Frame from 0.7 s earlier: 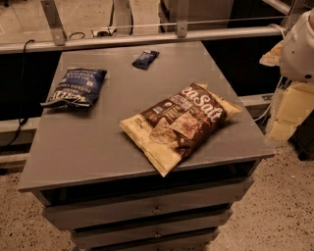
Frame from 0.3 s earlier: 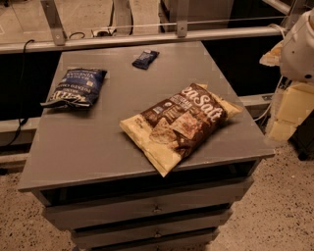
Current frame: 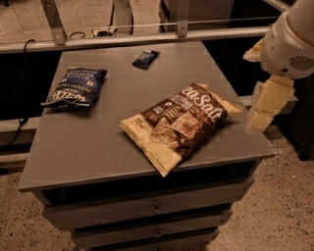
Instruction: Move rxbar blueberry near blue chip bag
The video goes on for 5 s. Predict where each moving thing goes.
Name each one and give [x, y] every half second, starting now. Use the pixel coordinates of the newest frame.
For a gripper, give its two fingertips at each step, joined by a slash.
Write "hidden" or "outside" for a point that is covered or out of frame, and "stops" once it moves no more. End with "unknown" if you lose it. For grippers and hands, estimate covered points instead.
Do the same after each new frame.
robot gripper with yellow fingers: [252, 132]/[244, 58] [207, 112]/[207, 51] [183, 102]/[188, 48] [173, 99]/[180, 47] [159, 91]/[171, 44] [149, 81]/[165, 42] [141, 75]/[161, 42] [136, 71]/[156, 42] [131, 68]/[152, 43] [126, 67]/[147, 45] [125, 68]/[139, 53]

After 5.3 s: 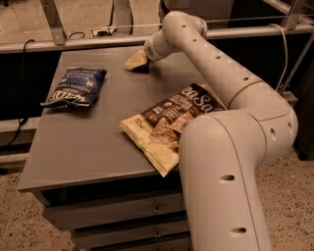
small dark blue blueberry RXBAR: [140, 63] [142, 62] [147, 58] [150, 51] [153, 43] [137, 55] [124, 65] [115, 74] [110, 83] [110, 88] [110, 90]
robot gripper with yellow fingers: [126, 68]/[133, 60] [128, 66]/[134, 59] [133, 63]/[139, 56] [137, 56]/[142, 50] [141, 50]/[146, 43] [126, 62]/[130, 53] [114, 73]/[118, 63] [105, 82]/[109, 71] [101, 90]/[105, 78] [103, 96]/[104, 77] [109, 97]/[111, 67]

